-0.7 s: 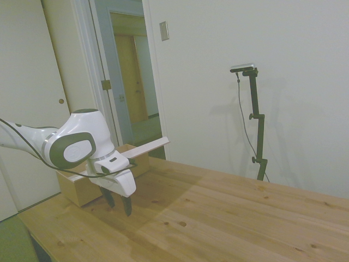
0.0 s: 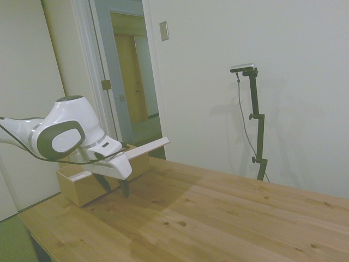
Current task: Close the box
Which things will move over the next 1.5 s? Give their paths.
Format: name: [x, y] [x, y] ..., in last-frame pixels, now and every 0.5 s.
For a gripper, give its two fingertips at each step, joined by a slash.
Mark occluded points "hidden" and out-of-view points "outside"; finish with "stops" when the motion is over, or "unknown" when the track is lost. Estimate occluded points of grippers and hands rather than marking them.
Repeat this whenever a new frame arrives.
brown cardboard box with hinged lid: [105, 172] [105, 172] [103, 168] [102, 164]
gripper: [128, 196]/[111, 191] [134, 174]/[116, 171] [124, 159]/[106, 158] [99, 154]/[83, 154]

